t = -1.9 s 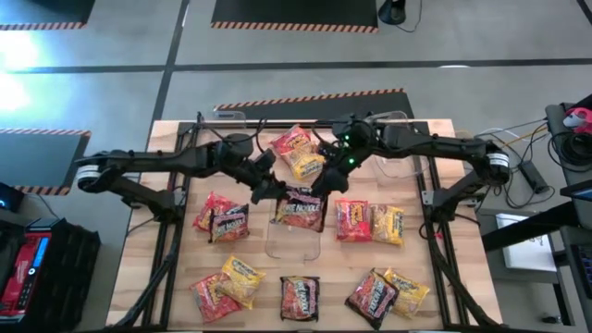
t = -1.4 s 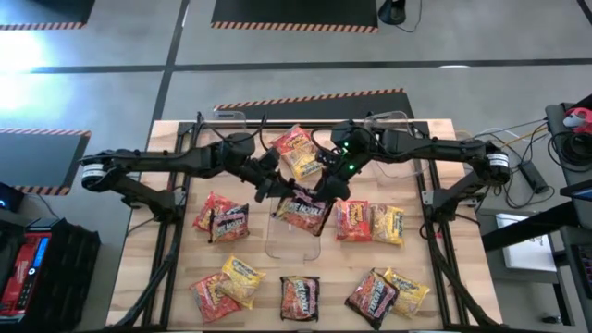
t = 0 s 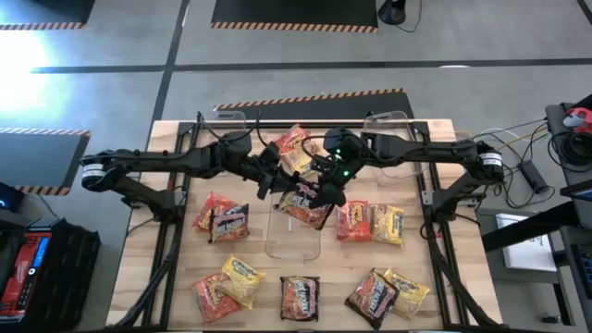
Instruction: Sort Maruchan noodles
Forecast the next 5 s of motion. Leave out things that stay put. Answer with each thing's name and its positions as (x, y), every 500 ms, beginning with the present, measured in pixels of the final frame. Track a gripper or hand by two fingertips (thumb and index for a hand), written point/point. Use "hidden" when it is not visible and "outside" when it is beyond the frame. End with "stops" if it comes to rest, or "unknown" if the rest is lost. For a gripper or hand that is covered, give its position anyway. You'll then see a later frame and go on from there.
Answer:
black hot noodle packet: (306, 203) (308, 204) (323, 182) (353, 148) (372, 128) stops
robot's left gripper: (300, 186)/(300, 188) (300, 184)/(300, 189) (296, 172)/(296, 178) (290, 150)/(290, 155) (285, 137)/(285, 142) (285, 124)/(286, 129) (285, 122)/(286, 127) (285, 122)/(286, 127) (285, 122)/(286, 127) (283, 131)/(285, 134) (285, 152)/(289, 153)
robot's right gripper: (310, 207)/(310, 203) (313, 207)/(313, 205) (327, 187)/(328, 184) (364, 149)/(364, 143) (387, 129)/(387, 124) (390, 132)/(390, 127) (376, 132)/(376, 128) (373, 132)/(373, 127) (383, 122)/(383, 113) (367, 112)/(372, 105) (327, 138)/(332, 135)

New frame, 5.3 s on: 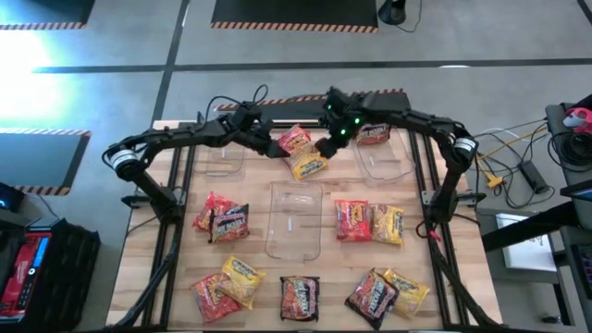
robot's left gripper: (286, 154)/(290, 156) (281, 146)/(286, 148) (283, 147)/(288, 149) (288, 144)/(293, 146) (289, 146)/(294, 148) (289, 150)/(294, 152) (290, 150)/(295, 152) (293, 150)/(297, 151) (296, 157)/(301, 159) stops
robot's right gripper: (321, 157)/(326, 154) (312, 166)/(317, 166) (315, 167)/(321, 167) (317, 165)/(322, 165) (321, 167)/(327, 167) (319, 165)/(325, 165) (318, 165)/(323, 165) (318, 169)/(322, 169) stops

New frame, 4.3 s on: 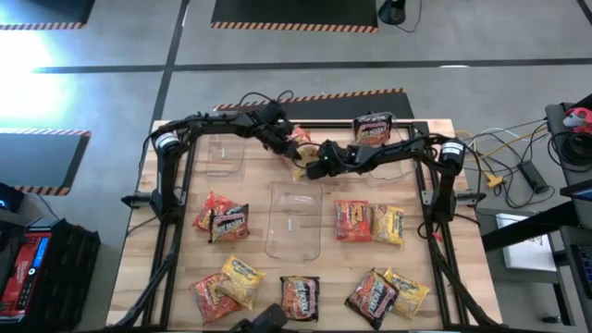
yellow noodle packet: (305, 159) (305, 155) (304, 151) (305, 134) (306, 109) (310, 94) (314, 93) (317, 97) (318, 98) (318, 100) (317, 119)
robot's left gripper: (296, 157)/(301, 159) (298, 161)/(301, 162) (298, 152)/(301, 153) (298, 130)/(300, 131) (293, 104)/(296, 105) (298, 92)/(299, 93) (303, 97)/(304, 98) (306, 101)/(306, 102) (306, 101)/(307, 101) (305, 98)/(307, 100) (293, 93)/(295, 95)
robot's right gripper: (316, 170)/(320, 169) (314, 171)/(318, 170) (315, 158)/(319, 157) (319, 147)/(323, 146) (325, 125)/(327, 125) (323, 108)/(325, 107) (324, 105)/(325, 102) (326, 100)/(326, 97) (326, 100)/(326, 98) (326, 100)/(326, 98) (326, 113)/(326, 111)

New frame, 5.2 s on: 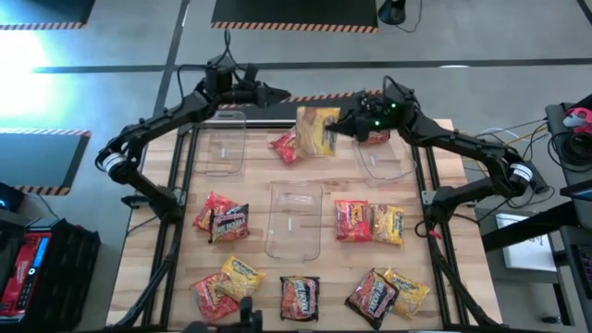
yellow noodle packet: (317, 131) (313, 151) (308, 171) (310, 169) (312, 171) (311, 182) (305, 184) (304, 190) (303, 191) (297, 194) (296, 194)
robot's left gripper: (288, 93)/(291, 95) (284, 91)/(286, 93) (281, 95)/(281, 97) (279, 93)/(278, 95) (278, 92)/(277, 94) (274, 90)/(273, 92) (272, 89)/(270, 91) (272, 92)/(269, 93) stops
robot's right gripper: (325, 130)/(325, 129) (322, 159)/(322, 158) (316, 167)/(315, 162) (313, 160)/(313, 154) (316, 169)/(317, 164) (313, 179)/(314, 174) (306, 181)/(306, 176) (305, 189)/(305, 184) (301, 189)/(302, 184) (302, 186)/(303, 180) (321, 184)/(323, 178)

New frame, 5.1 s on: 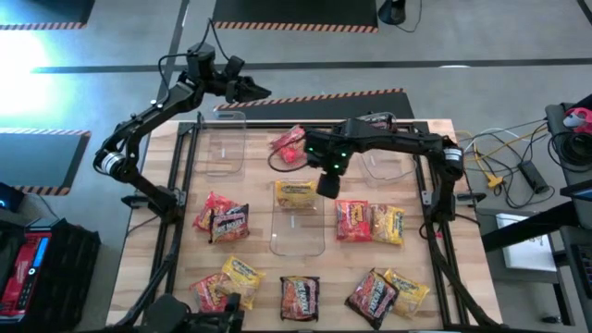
red noodle packet: (352, 220) (352, 220) (352, 220) (352, 220) (352, 220) (352, 221) (355, 219) (354, 212) (355, 206) stops
robot's left gripper: (271, 94)/(268, 97) (285, 121)/(283, 126) (297, 141)/(296, 146) (301, 153)/(301, 159) (302, 152)/(303, 159) (302, 151)/(302, 158) (306, 164)/(307, 170) (310, 173)/(310, 178) stops
robot's right gripper: (328, 186)/(330, 180) (331, 200)/(335, 197) (336, 236)/(341, 234) (344, 240)/(350, 239) (349, 233)/(354, 232) (350, 240)/(356, 241) (350, 238)/(355, 238) (351, 232)/(355, 231) (340, 229)/(344, 227) (350, 226)/(354, 225) (360, 217)/(365, 218)

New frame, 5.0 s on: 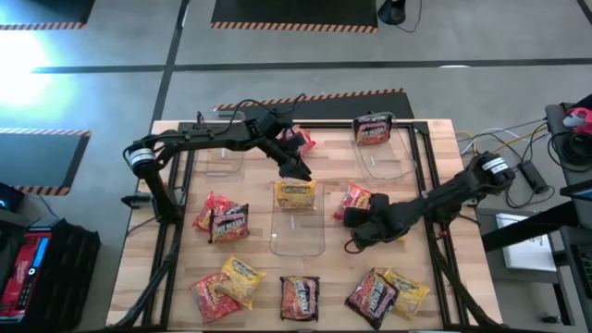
red noodle packet: (356, 204) (350, 197) (347, 193) (347, 193) (337, 185) (332, 179) (332, 179) (332, 175) (325, 166) stops
gray plastic container: hidden hidden hidden (161, 2) (173, 1) (154, 39) (154, 80) (105, 138) (100, 109) (92, 136) (43, 158)
hand on the right: outside outside outside outside outside (145, 35)/(154, 38) (141, 85)/(149, 88) (92, 134)/(102, 136) (84, 124)/(91, 118) (78, 153)/(82, 145) (28, 182)/(33, 174)
hand on the left: outside outside outside outside outside (22, 5)/(18, 10) (35, 105)/(32, 114) (10, 223)/(7, 233) (25, 259)/(22, 272) outside outside
robot's left gripper: (311, 174)/(311, 180) (311, 173)/(311, 179) (310, 170)/(311, 176) (308, 164)/(309, 169) (307, 160)/(308, 166) (304, 155)/(305, 160) (303, 153)/(304, 157) (303, 162)/(306, 165) (307, 161)/(310, 163) (311, 157)/(315, 160) (303, 159)/(308, 163)
robot's right gripper: (360, 217)/(365, 218) (345, 208)/(349, 209) (349, 206)/(353, 206) (359, 199)/(363, 200) (343, 190)/(346, 191) (336, 179)/(339, 180) (337, 181)/(341, 182) (337, 183)/(340, 184) (332, 175)/(336, 175) stops

